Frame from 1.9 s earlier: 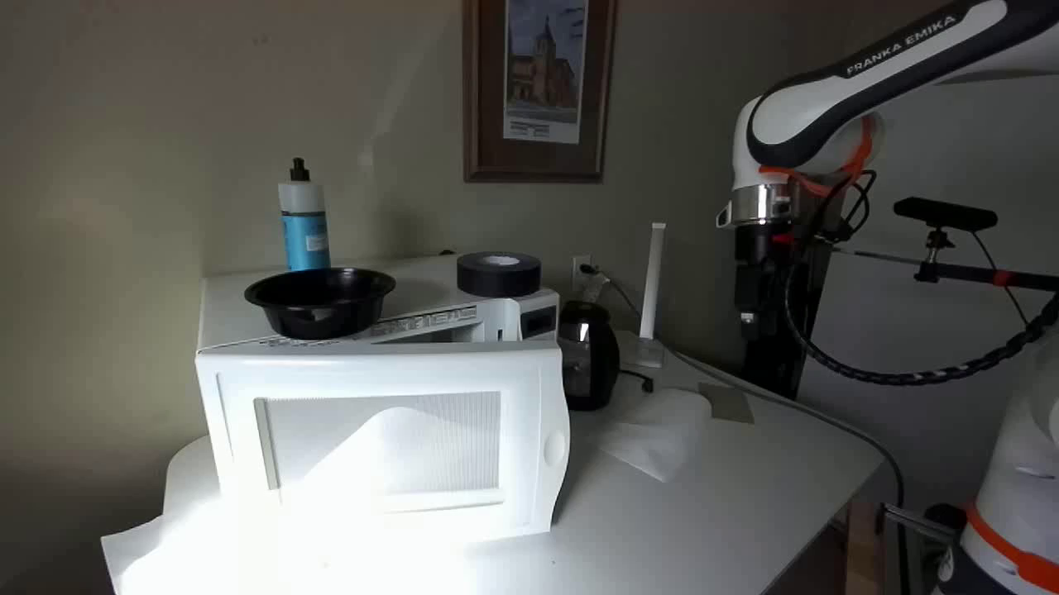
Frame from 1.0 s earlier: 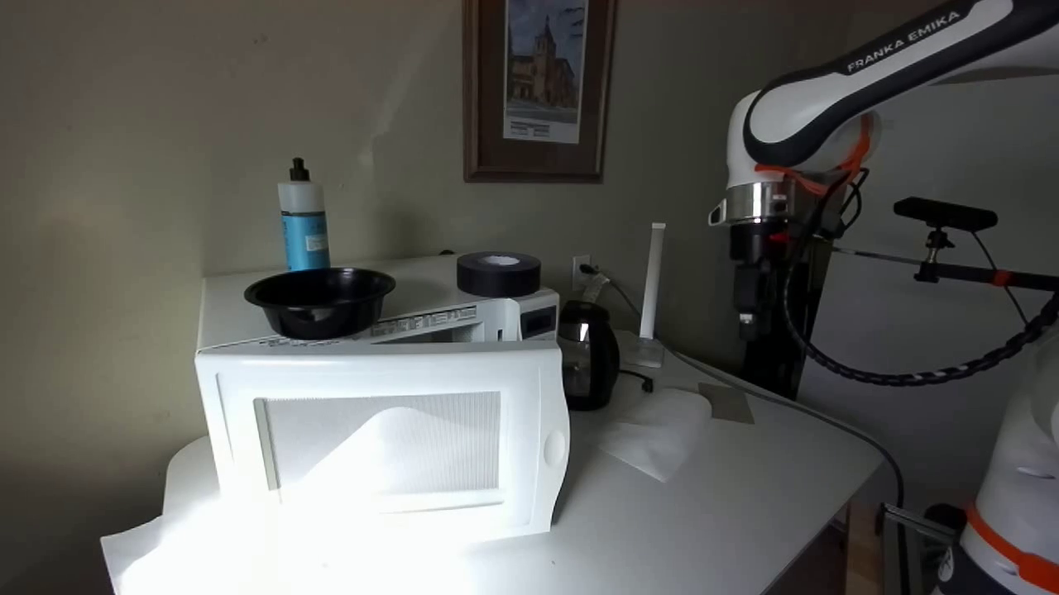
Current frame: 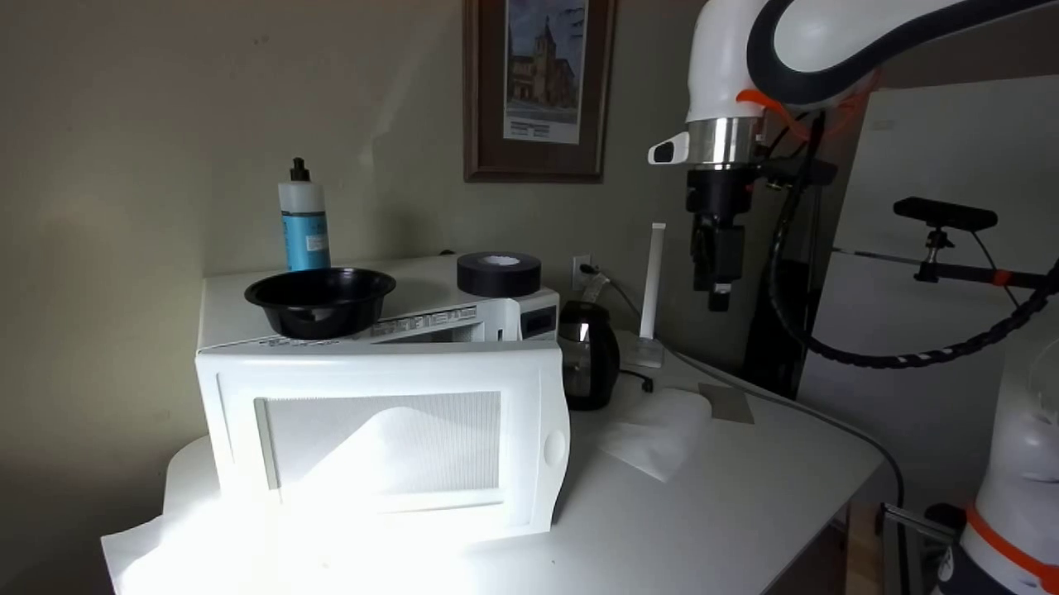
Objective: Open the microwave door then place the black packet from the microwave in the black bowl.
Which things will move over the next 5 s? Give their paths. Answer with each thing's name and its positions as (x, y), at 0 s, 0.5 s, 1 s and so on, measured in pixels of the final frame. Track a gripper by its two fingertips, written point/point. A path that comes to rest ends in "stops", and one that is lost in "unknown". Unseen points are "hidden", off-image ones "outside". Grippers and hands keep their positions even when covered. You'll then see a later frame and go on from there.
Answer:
white microwave door: (386, 450) (386, 450) (386, 450) (386, 450) (386, 453) (382, 479) (347, 499) (290, 502) (233, 505) (202, 506) (195, 506)
gripper: (702, 290)/(718, 310) (631, 275)/(649, 299) (548, 311)/(575, 338) (531, 328)/(558, 353) (533, 346)/(558, 370) (532, 374)/(584, 385) (536, 337)/(588, 346) (518, 342)/(555, 373) (513, 348)/(548, 382) (474, 346)/(501, 392) (485, 335)/(504, 386)

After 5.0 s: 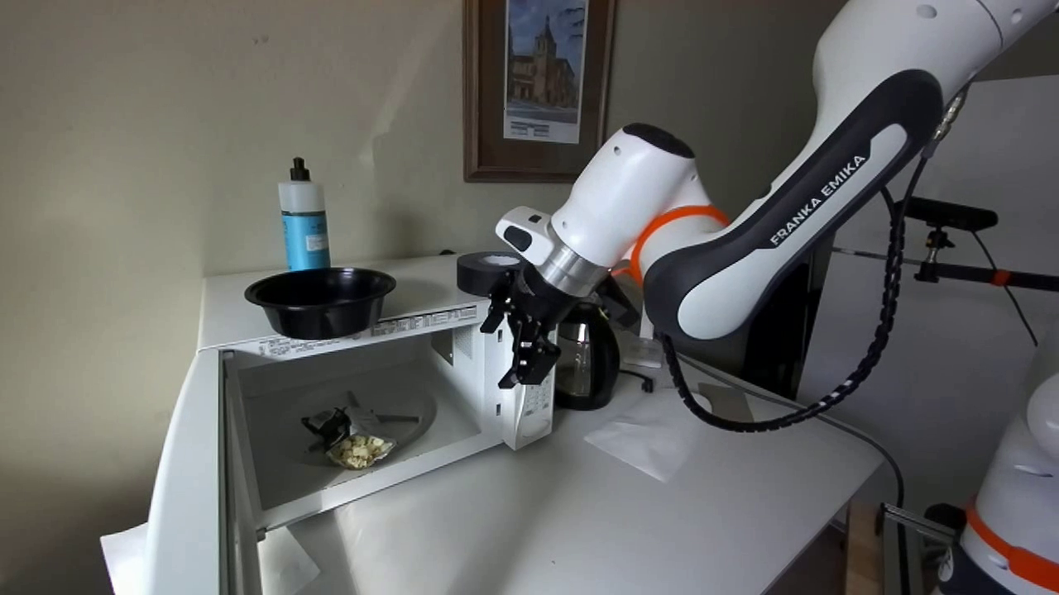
gripper: (485, 335)/(504, 386) (484, 327)/(502, 379) (473, 329)/(489, 390) (456, 326)/(470, 392) (456, 326)/(470, 392) (443, 344)/(456, 413) (465, 359)/(476, 423) (426, 411)/(438, 473) (414, 398)/(422, 458) (383, 384)/(386, 438) (362, 398)/(364, 443)

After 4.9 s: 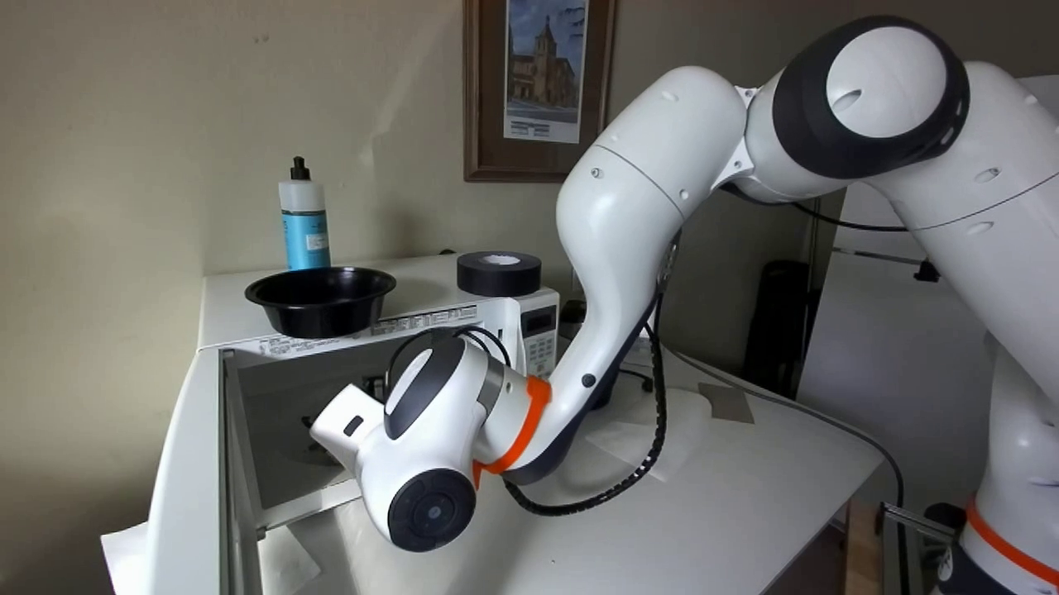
black snack packet: (347, 440) (347, 440) (347, 440) (346, 437) (351, 438) (377, 435) (432, 421) (480, 414) (505, 391) (491, 297) (475, 225)
gripper: (365, 392)/(368, 437) (357, 407)/(359, 451) (347, 414)/(347, 434) (348, 430)/(348, 431) (356, 424)/(356, 424) (397, 414)/(397, 414) (447, 381)/(447, 382) (485, 368)/(485, 368) (522, 332)/(523, 332) (491, 276)/(492, 276) (496, 161)/(496, 162)

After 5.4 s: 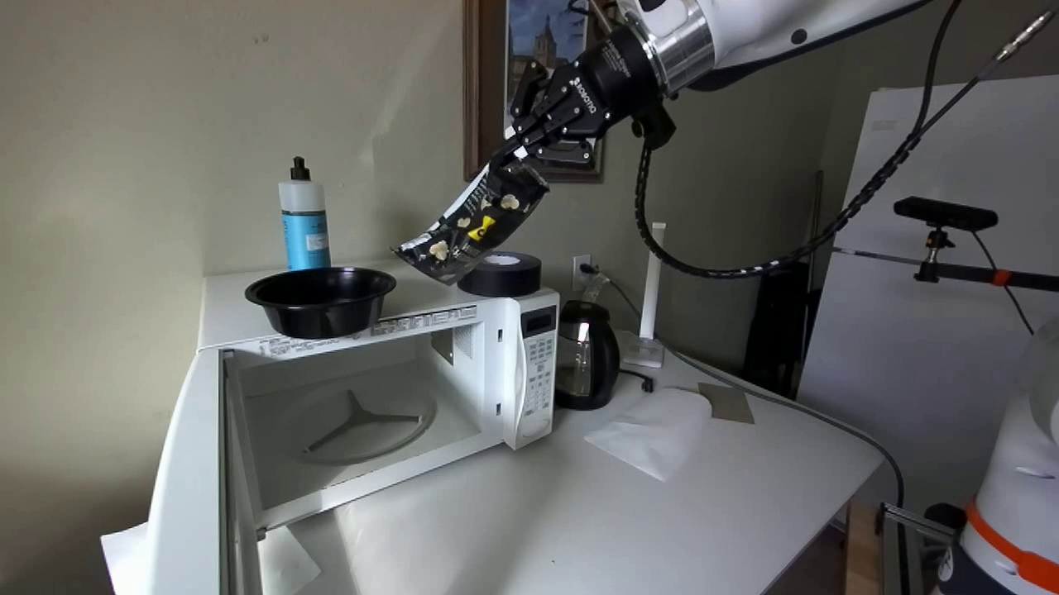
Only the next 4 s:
black snack packet: (475, 223) (427, 201) (416, 209) (390, 222) (359, 247) (313, 271) (286, 274) stops
black bowl: (319, 301) (319, 301) (319, 301) (319, 301) (319, 301) (299, 296) (277, 293) stops
gripper: (493, 166)/(493, 167) (446, 141)/(446, 141) (435, 155)/(436, 156) (395, 141)/(395, 141) (377, 204)/(378, 204) (327, 230)/(327, 231) (303, 247)/(303, 248) (321, 229)/(337, 255) (385, 183)/(420, 243)

